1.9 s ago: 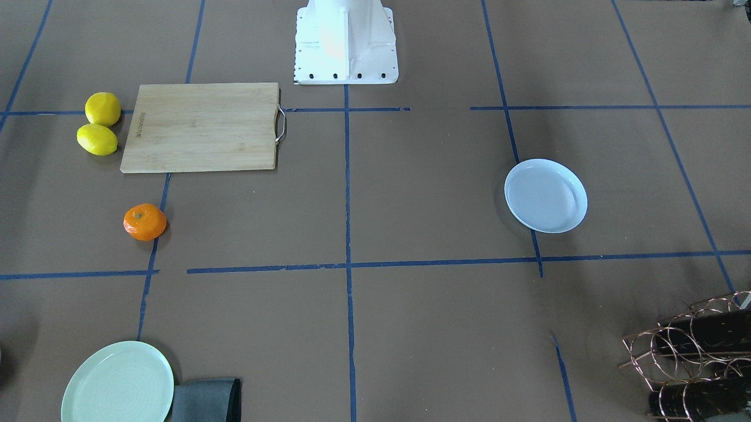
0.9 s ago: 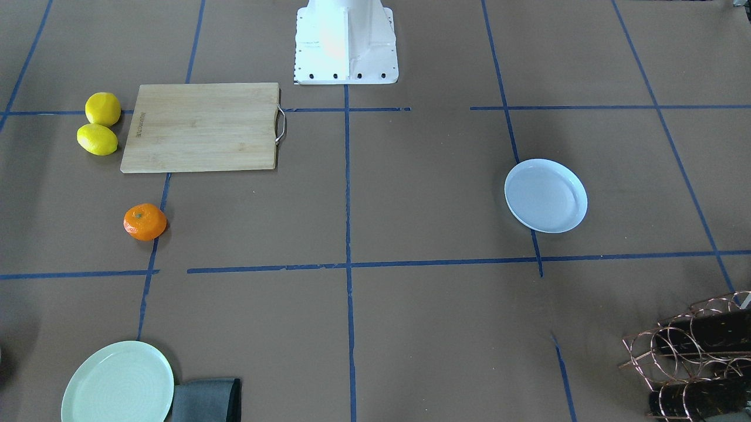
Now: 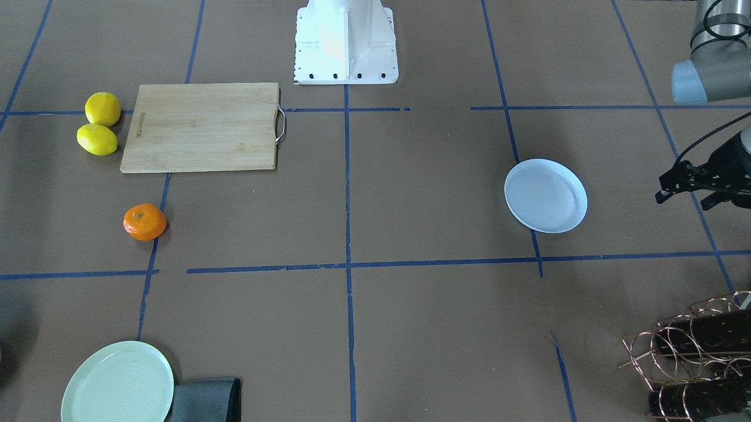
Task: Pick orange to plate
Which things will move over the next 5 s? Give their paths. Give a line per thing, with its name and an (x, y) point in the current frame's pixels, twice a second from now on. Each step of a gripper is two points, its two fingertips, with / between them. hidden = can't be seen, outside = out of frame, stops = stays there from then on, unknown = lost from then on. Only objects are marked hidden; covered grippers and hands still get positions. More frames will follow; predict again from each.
pale blue plate: (546, 196) (546, 196) (546, 196) (545, 195) (543, 193) (542, 192) (535, 190) (438, 201) (357, 210) (351, 210) (346, 211)
robot's left gripper: (700, 208)/(658, 200) (649, 197)/(613, 193) (615, 193)/(581, 190) (598, 194)/(565, 192) (589, 195)/(565, 194) (576, 190)/(575, 190) (576, 186)/(575, 186) (483, 208)/(482, 208) (389, 196)/(388, 196) (386, 192)/(378, 194) (420, 194)/(385, 196)
robot's right gripper: outside outside outside outside outside outside outside outside outside outside (14, 192)/outside

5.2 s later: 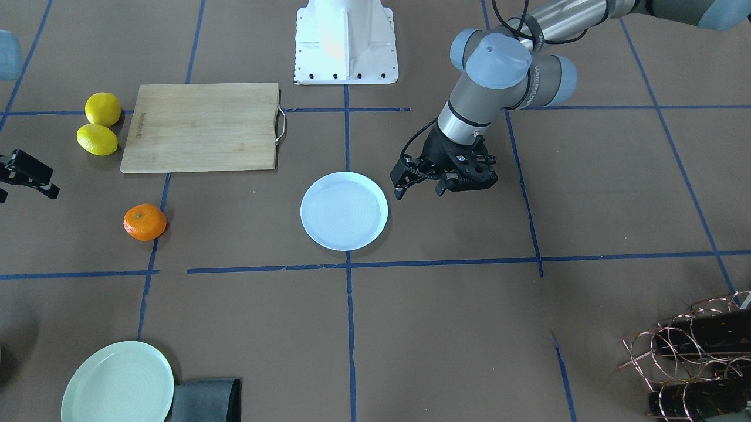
orange: (146, 222) (146, 222) (146, 222) (146, 222) (146, 222) (146, 221) (154, 213) (208, 199) (278, 188) (302, 196) (323, 204)
robot's left gripper: (435, 194)/(397, 196) (490, 194)/(446, 195) (525, 192)/(477, 193) (533, 193)/(485, 194) (535, 194)/(487, 195) (551, 198)/(501, 198) (598, 205)/(545, 201) (719, 204)/(659, 194) outside/(747, 165) outside outside
robot's right gripper: (51, 196)/(1, 201) (121, 200)/(75, 205) (155, 212)/(109, 218) (160, 220)/(115, 225) (158, 223)/(113, 228) (159, 223)/(120, 227) (168, 213)/(132, 218) (223, 198)/(186, 203) (295, 186)/(259, 190) (344, 201)/(311, 205) (354, 205)/(320, 209)

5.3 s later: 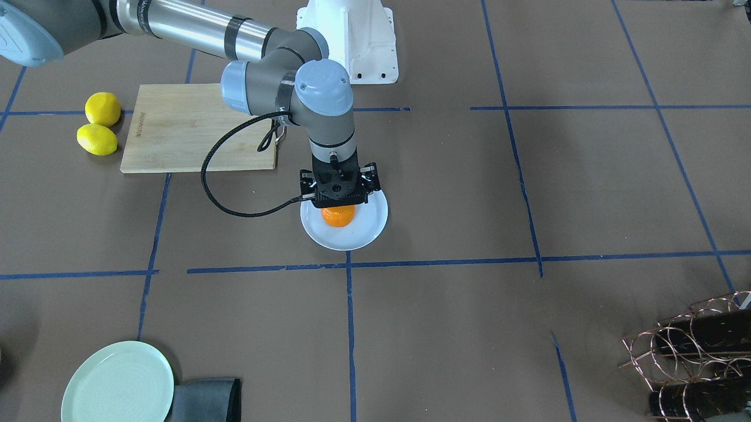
robot's right gripper: (361, 201)/(320, 206) (319, 191)/(272, 196) (212, 189)/(157, 199) (95, 202)/(34, 216) outside outside outside outside outside stops

